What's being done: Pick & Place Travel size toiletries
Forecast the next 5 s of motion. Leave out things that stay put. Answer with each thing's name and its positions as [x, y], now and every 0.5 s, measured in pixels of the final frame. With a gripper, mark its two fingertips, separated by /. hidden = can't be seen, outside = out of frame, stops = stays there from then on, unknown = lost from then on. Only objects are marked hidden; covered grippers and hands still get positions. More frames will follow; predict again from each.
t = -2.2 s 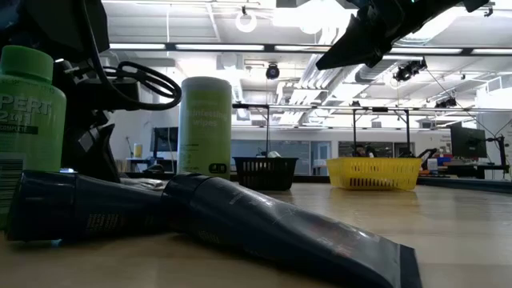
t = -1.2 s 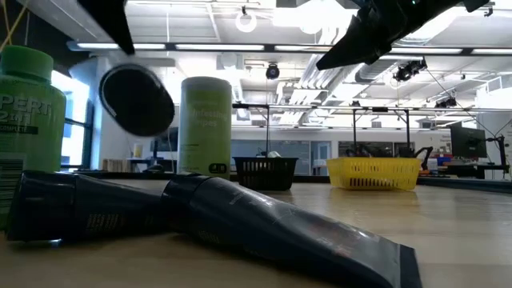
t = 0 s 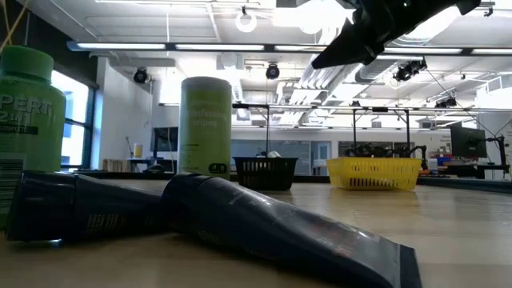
robot's left gripper: outside outside outside outside outside outside outside outside [234, 18]/[234, 18] [242, 28]/[242, 28] [246, 24]/[246, 24]
robot's right gripper: [313, 67]/[313, 67] [311, 63]/[311, 63] [310, 61]/[310, 61] [310, 61]/[310, 61] [310, 61]/[310, 61] [308, 58]/[308, 58] stops

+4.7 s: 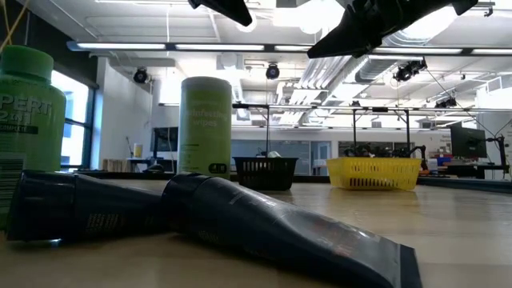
robot's left gripper: [241, 28]/[241, 28] [244, 30]/[244, 30] [238, 41]/[238, 41] [200, 44]/[200, 44] [148, 59]/[148, 59] [116, 43]/[116, 43] [115, 44]/[115, 44] [117, 47]/[112, 45] [122, 50]/[91, 36] [110, 85]/[71, 72] [99, 51]/[47, 27]
robot's right gripper: [308, 55]/[308, 56] [308, 55]/[308, 56] [309, 57]/[309, 57] [309, 57]/[309, 57] [300, 42]/[300, 42] [297, 48]/[297, 48] stops

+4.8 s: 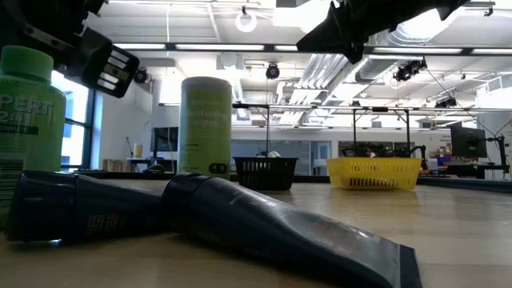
green shampoo bottle: [23, 139] [23, 139] [21, 139] [13, 138] [8, 137] [8, 137] [7, 137] [5, 136] [3, 136] [44, 112] [85, 88]
robot's left gripper: [89, 64]/[37, 40] [89, 49]/[26, 22] [92, 60]/[26, 35] [80, 64]/outside [69, 62]/outside [72, 76]/outside [71, 76]/outside [57, 74]/outside [49, 72]/outside [49, 72]/outside [82, 54]/[38, 40]

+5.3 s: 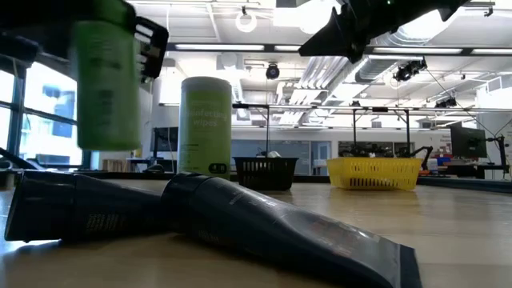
green shampoo bottle: [106, 75] [198, 61] [233, 77] [248, 111] [250, 120] [251, 131] [251, 132] [253, 138] [255, 145] [257, 153] [259, 163]
robot's left gripper: [132, 31]/[102, 18] [201, 35]/[198, 28] [241, 51]/[244, 47] [243, 84]/[249, 81] [244, 95]/[250, 92] [243, 106]/[250, 103] [244, 105]/[250, 102] [244, 105]/[251, 102] [249, 101]/[256, 97] stops
robot's right gripper: [299, 53]/[299, 53] [300, 55]/[300, 55] [300, 55]/[300, 55] [301, 57]/[301, 57] [302, 59]/[302, 59] [300, 60]/[300, 60] [256, 103]/[256, 103] [239, 116]/[239, 116] [241, 117]/[241, 117] [246, 125]/[246, 125] [245, 122]/[245, 122]

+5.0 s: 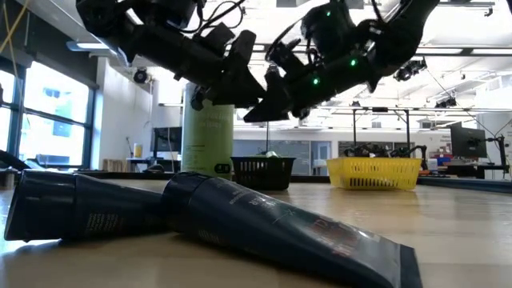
robot's left gripper: [251, 97]/[259, 93] [249, 61]/[255, 56] [237, 35]/[239, 29] [211, 12]/[211, 11] outside outside outside stops
robot's right gripper: [245, 119]/[245, 119] [261, 79]/[261, 79] [263, 45]/[263, 45] [266, 2]/[266, 2] outside outside [229, 52]/[229, 52] [232, 68]/[235, 74] [214, 44]/[248, 105] [199, 125]/[240, 162] [199, 226]/[245, 226]

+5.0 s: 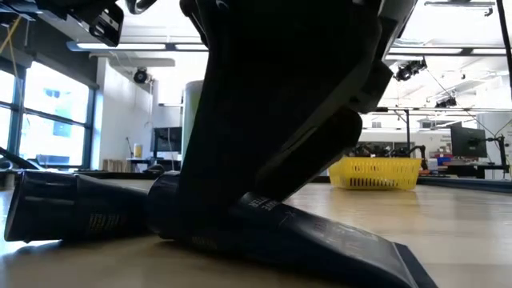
navy shave butter tube: [283, 234] [288, 234] [295, 231] [294, 192] [303, 82] [324, 6] [344, 35] [353, 84] [362, 132] [366, 163] [367, 168]
robot's left gripper: outside outside outside outside outside outside outside outside outside [126, 3]/[126, 3] [126, 4]/[126, 4]
robot's right gripper: [199, 226]/[245, 226] [207, 233]/[246, 230] [218, 233]/[243, 231] [223, 234]/[241, 233] [249, 74]/[260, 92] outside [320, 54]/[324, 56] [324, 88]/[328, 86] [351, 143]/[354, 138] [355, 156]/[359, 150] [346, 145]/[351, 137]

